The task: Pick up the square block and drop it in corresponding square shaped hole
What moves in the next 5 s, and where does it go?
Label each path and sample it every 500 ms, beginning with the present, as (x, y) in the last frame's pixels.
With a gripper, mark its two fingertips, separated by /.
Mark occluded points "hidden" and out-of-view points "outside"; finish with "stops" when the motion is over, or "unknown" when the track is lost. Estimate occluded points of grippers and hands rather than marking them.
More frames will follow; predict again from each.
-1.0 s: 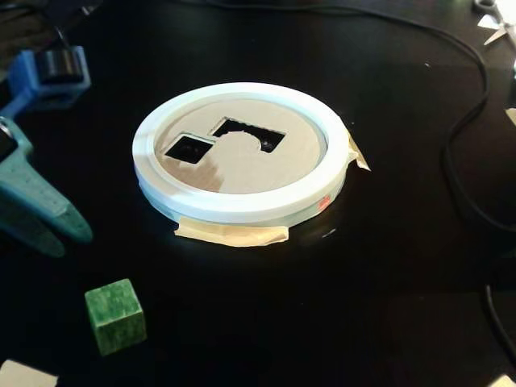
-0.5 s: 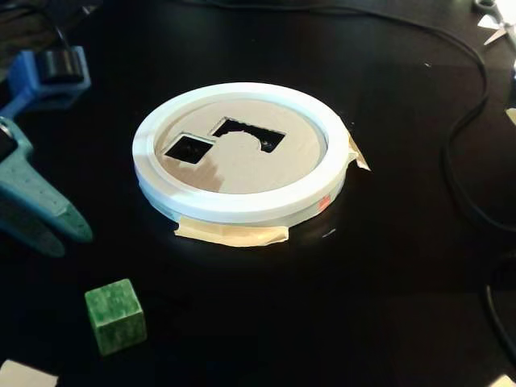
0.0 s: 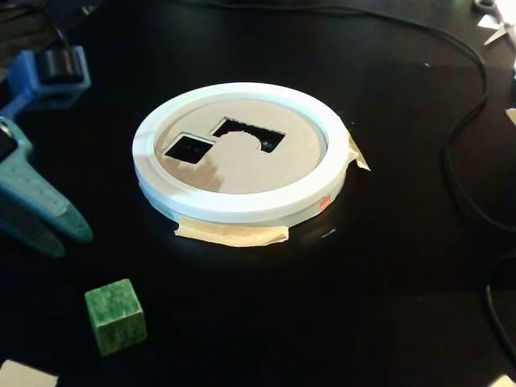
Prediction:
green cube block: (115, 317) (115, 317) (115, 317) (115, 317) (115, 317) (115, 317) (114, 315) (113, 312) (126, 236) (138, 159) (160, 102)
gripper: (80, 265)/(100, 251) (80, 265)/(100, 251) (80, 265)/(100, 251) (82, 258)/(100, 243) (86, 202)/(106, 189) (112, 244)/(126, 272) (111, 266)/(127, 303) (103, 277)/(119, 316) (103, 277)/(112, 298) (93, 211)/(103, 228) (154, 82)/(173, 87)

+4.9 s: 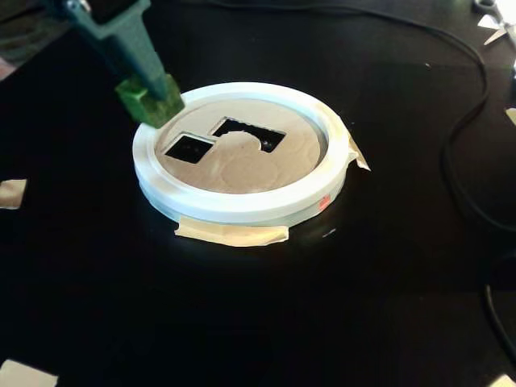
green cube block: (150, 100) (188, 108) (187, 109) (187, 110) (187, 123) (183, 138) (186, 141) (189, 145) stops
gripper: (143, 90)/(160, 96) (178, 110)/(198, 115) (178, 102)/(198, 106) (179, 103)/(199, 107) (183, 119)/(203, 123) (171, 131)/(192, 136) (168, 128)/(222, 139) (111, 90)/(172, 96) (31, 168)/(58, 139) (38, 243)/(71, 219) (36, 276)/(77, 264)

